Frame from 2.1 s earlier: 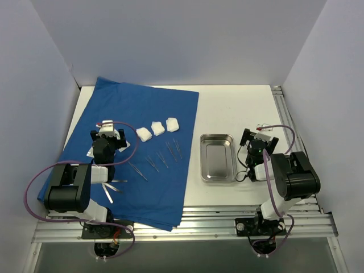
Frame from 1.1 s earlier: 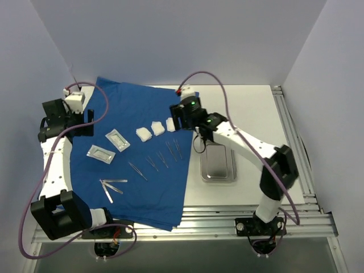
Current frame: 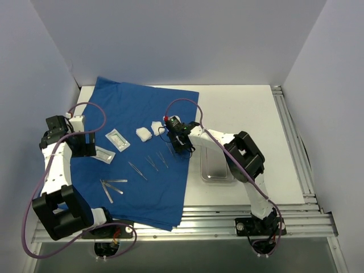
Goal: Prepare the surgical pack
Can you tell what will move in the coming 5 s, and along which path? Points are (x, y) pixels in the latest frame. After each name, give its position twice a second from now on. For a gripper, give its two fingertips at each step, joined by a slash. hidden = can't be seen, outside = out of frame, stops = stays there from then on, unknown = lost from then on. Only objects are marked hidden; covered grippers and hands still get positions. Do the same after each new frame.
steel tweezers: (177, 148) (181, 148) (207, 146) (208, 162) stops
steel tweezers: (171, 152) (171, 152) (171, 152) (171, 152) (171, 152) (171, 152) (171, 152) (171, 152) hidden (214, 158) (210, 160)
robot's left gripper: (76, 156)/(96, 154) (76, 156)/(96, 154) (76, 156)/(96, 154) (76, 156)/(96, 154) (76, 156)/(96, 154) (76, 156)/(95, 154) (73, 158)/(93, 157) (82, 160)/(96, 160) (120, 156)/(129, 161) (125, 159)/(133, 165) (121, 160)/(131, 166)
robot's right gripper: (178, 151)/(179, 150) (179, 145)/(179, 145) (206, 145)/(206, 145) (209, 164)/(209, 164) (207, 162)/(211, 162) (188, 136)/(194, 135) (168, 152)/(173, 150) (171, 152)/(171, 152) (186, 131)/(186, 131) (215, 157)/(215, 157) (210, 161)/(210, 161)

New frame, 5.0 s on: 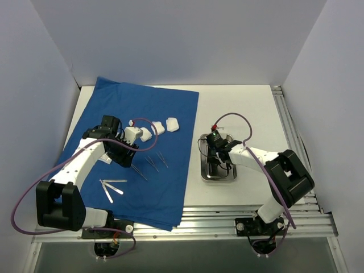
steel tweezers: (163, 160) (163, 160) (163, 160) hidden hidden hidden (220, 160) (214, 159) (212, 156) (211, 153) (211, 153)
robot's left gripper: (121, 160)/(130, 166) (120, 160)/(130, 166) (113, 158)/(123, 164) (81, 157)/(94, 156) (84, 156)/(97, 155) stops
robot's right gripper: (210, 161)/(210, 161) (210, 161)/(212, 161) (182, 144)/(188, 143) (159, 163)/(165, 159) (161, 160)/(161, 160) (183, 134)/(183, 134) (222, 159)/(222, 159) (214, 159)/(214, 159) (211, 160)/(212, 160) (207, 151)/(209, 151) (217, 158)/(217, 158)

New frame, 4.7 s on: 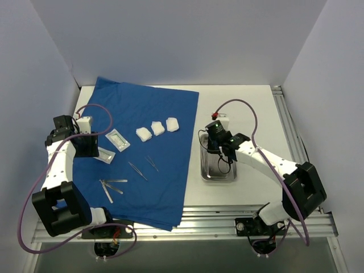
steel tweezers: (152, 164) (152, 164) (152, 164) (152, 164) (152, 164) (152, 164) (153, 163) hidden (215, 160) (209, 160) (208, 160)
robot's right gripper: (210, 148)/(211, 148) (217, 161)/(217, 161) (212, 158)/(212, 158) (211, 160)/(211, 160) (168, 145)/(177, 142) (148, 163)/(154, 159) (152, 162)/(152, 162) (189, 132)/(189, 132) (217, 159)/(217, 159) (209, 159)/(209, 159) (207, 159)/(211, 159)

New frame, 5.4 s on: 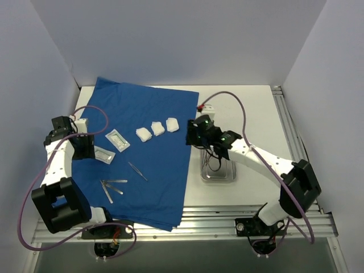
long steel tweezers: (138, 171) (138, 171) (138, 171) (137, 172) (137, 173) (137, 174) (137, 176) hidden (221, 152) (219, 156) (215, 158)
robot's left gripper: (81, 158)/(95, 157) (61, 164)/(74, 159) (63, 163)/(76, 158) stops
robot's right gripper: (187, 138)/(196, 138) (134, 170)/(142, 164) (135, 167)/(136, 167) (135, 168)/(136, 167) (133, 171)/(135, 170) (132, 170)/(133, 169) (133, 175)/(136, 172) (138, 173)/(138, 173) (193, 132)/(193, 132) (221, 156)/(221, 156) (215, 157)/(215, 157)

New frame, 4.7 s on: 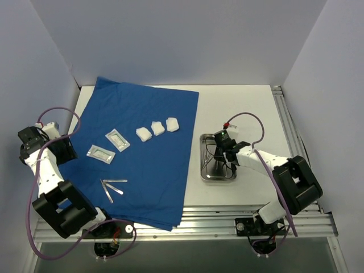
long steel tweezers: (217, 159) (213, 157) (211, 158) stops
robot's right gripper: (218, 157)/(218, 157) (213, 154)/(213, 154) (211, 156)/(211, 156) (211, 157)/(211, 157) (210, 159)/(211, 159) (208, 156)/(211, 156) (209, 154)/(210, 154) (212, 152)/(212, 152) (209, 153)/(210, 153) (210, 151)/(212, 152) (177, 141)/(180, 140)

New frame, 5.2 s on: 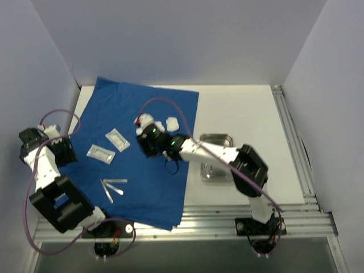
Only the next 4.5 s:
robot's left gripper: (66, 165)/(78, 160) (63, 170)/(75, 164) (64, 169)/(76, 164) (64, 169)/(76, 163) (64, 169)/(76, 163) (64, 169)/(76, 163) (65, 169)/(77, 163) (73, 160)/(85, 156) (78, 157)/(90, 154) (78, 158)/(91, 155)
robot's right gripper: (144, 150)/(149, 146) (114, 179)/(116, 174) (116, 181)/(117, 178) (115, 182)/(117, 179) (116, 180)/(116, 180) (119, 180)/(119, 179) (130, 162)/(130, 161) (188, 139)/(188, 139) (216, 162)/(216, 162) (216, 164)/(216, 164)

